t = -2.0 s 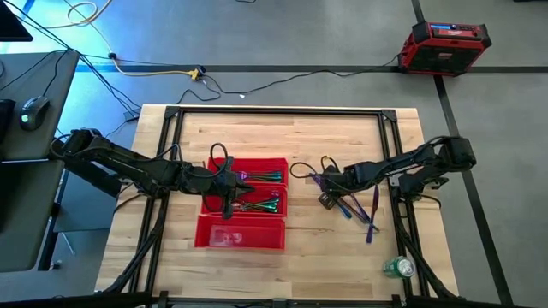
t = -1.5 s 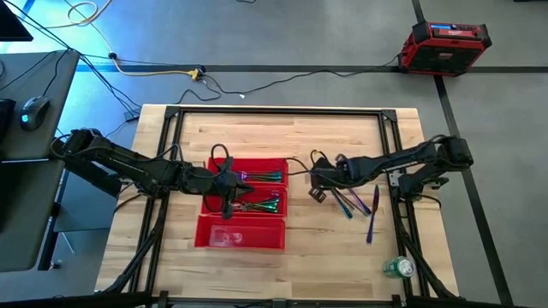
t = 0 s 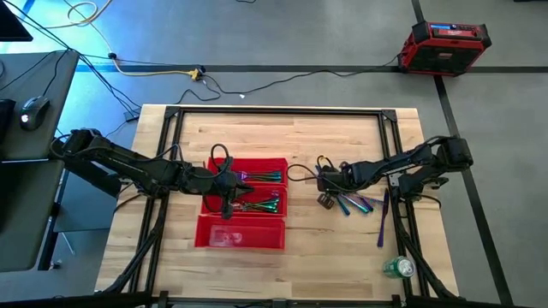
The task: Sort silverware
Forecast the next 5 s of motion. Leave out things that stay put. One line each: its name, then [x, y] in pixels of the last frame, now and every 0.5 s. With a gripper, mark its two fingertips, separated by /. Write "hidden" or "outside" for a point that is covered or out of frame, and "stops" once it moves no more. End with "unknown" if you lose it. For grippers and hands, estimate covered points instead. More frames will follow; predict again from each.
iridescent table knife: [351, 192] [354, 190] [355, 189] [355, 189] [355, 189] [354, 189] [353, 188] [353, 186] [320, 203] [257, 224] [247, 230]
robot's left gripper: [256, 189]/[256, 189] [256, 189]/[256, 189] [256, 189]/[256, 189] [256, 189]/[256, 189] [256, 189]/[256, 189] [255, 189]/[255, 189] [255, 189]/[255, 189] [255, 190]/[255, 190] [247, 187]/[247, 187] [221, 188]/[221, 188] [219, 186]/[219, 186]
robot's right gripper: [328, 188]/[328, 187] [320, 181]/[320, 181] [321, 187]/[321, 187] [325, 191]/[326, 190] [340, 196]/[345, 189] [358, 197]/[362, 190] [359, 196]/[360, 195] [353, 186]/[354, 186] [297, 204]/[298, 203] [247, 231]/[248, 230] [251, 234]/[251, 233]

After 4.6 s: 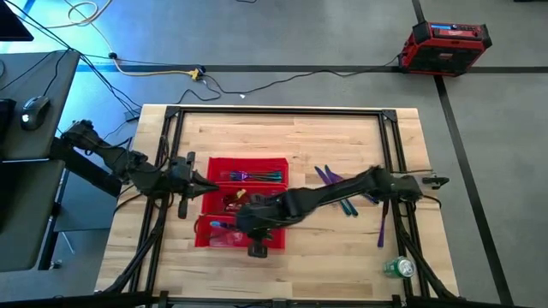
iridescent table knife: [333, 192] [333, 192] [333, 192] [333, 192] [333, 192] [333, 192] [330, 194] [326, 198] [322, 201] stops
robot's right gripper: [245, 233]/[246, 232] [252, 232]/[252, 231] [250, 229]/[250, 225] [254, 239]/[253, 231] [313, 228]/[315, 221] [339, 202]/[343, 197] [343, 199]/[348, 195] [341, 198]/[345, 194] [345, 193]/[345, 193] [329, 196]/[329, 196] [321, 205]/[324, 197]

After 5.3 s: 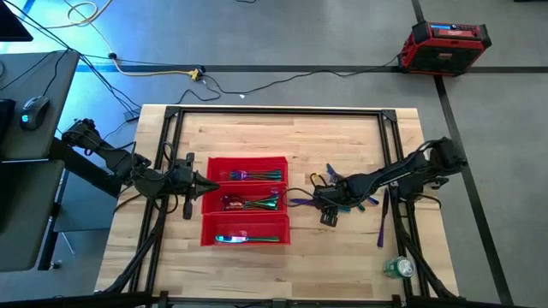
iridescent table knife: [319, 204] [319, 202] [324, 196] stops
robot's left gripper: [221, 186]/[221, 186] [221, 186]/[221, 186] [223, 187]/[223, 187] [274, 188]/[274, 188] [323, 206]/[323, 206] [338, 216]/[338, 216] [330, 205]/[330, 205] [326, 202]/[326, 202] [320, 202]/[320, 202] [320, 200]/[320, 200] [327, 199]/[327, 199]
robot's right gripper: [322, 207]/[324, 199] [323, 203]/[324, 202] [328, 187]/[328, 186] [340, 193]/[342, 191] [345, 186]/[350, 180] [337, 188]/[340, 182] [330, 183]/[333, 179] [328, 188]/[331, 184] [328, 188]/[330, 185] [332, 197]/[334, 192] [334, 202]/[335, 197]

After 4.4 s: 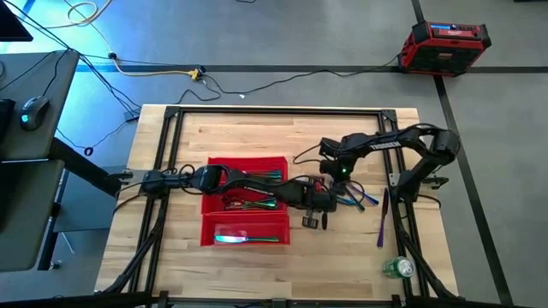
robot's left gripper: [319, 200]/[319, 200] [327, 199]/[327, 199] [328, 200]/[328, 200] [328, 201]/[328, 201] [326, 198]/[326, 198] [331, 196]/[331, 196] [331, 197]/[331, 197] [329, 202]/[329, 202] [331, 201]/[331, 201] stops
robot's right gripper: [333, 196]/[334, 191] [334, 201]/[335, 196] [334, 204]/[335, 198] [335, 202]/[334, 197] [339, 202]/[339, 196] [338, 209]/[337, 204] [335, 205]/[336, 202] [330, 201]/[333, 198] stops

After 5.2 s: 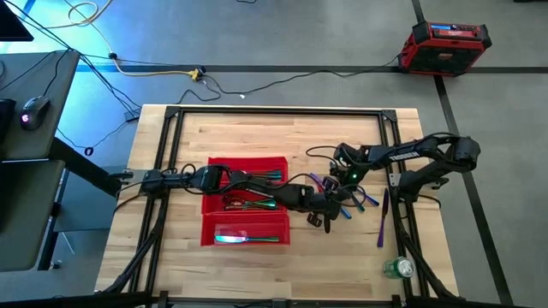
iridescent table knife: [330, 195] [330, 197] [330, 199] [325, 200] [326, 198] [329, 197] [334, 198] [340, 196] [341, 195] [341, 191] [343, 187]
robot's left gripper: [335, 199]/[335, 199] [340, 193]/[340, 193] [331, 192]/[331, 192] [324, 191]/[324, 191] [324, 193]/[324, 193] [319, 193]/[319, 193] [325, 195]/[325, 195] [329, 191]/[329, 191] [332, 187]/[332, 187] [318, 194]/[318, 194] [308, 182]/[308, 182]
robot's right gripper: [331, 203]/[333, 200] [334, 205]/[336, 202] [335, 206]/[337, 202] [325, 198]/[328, 195] [325, 196]/[328, 194] [325, 192]/[328, 189] [323, 192]/[326, 190] [326, 196]/[329, 194] [328, 195]/[329, 194] [328, 187]/[328, 187] [330, 185]/[330, 185]

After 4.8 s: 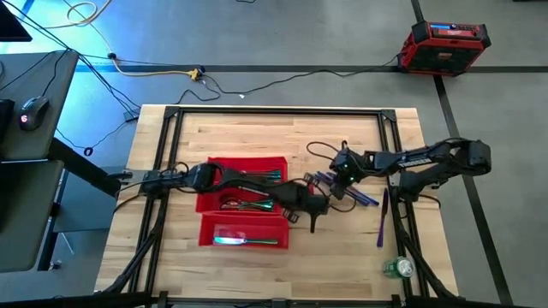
iridescent table knife: [342, 188] [343, 186] [319, 196] [295, 206] [273, 214] [257, 215] [244, 217] [245, 221] stops
robot's left gripper: [308, 193]/[308, 193] [312, 168]/[312, 169] [261, 143]/[261, 143] [230, 158]/[230, 158] [223, 177]/[223, 177] [222, 177]/[222, 177] [222, 177]/[222, 177] [222, 180]/[222, 180] [223, 181]/[223, 181] [293, 203]/[293, 203] [337, 203]/[337, 203]
robot's right gripper: [330, 185]/[330, 185] [329, 178]/[329, 178] [312, 176]/[312, 176] [285, 193]/[285, 193] [255, 229]/[255, 229] [243, 225]/[243, 225] [236, 220]/[236, 219] [238, 227]/[235, 217] [291, 219]/[288, 209] [337, 181]/[341, 172] [340, 177]/[344, 171]

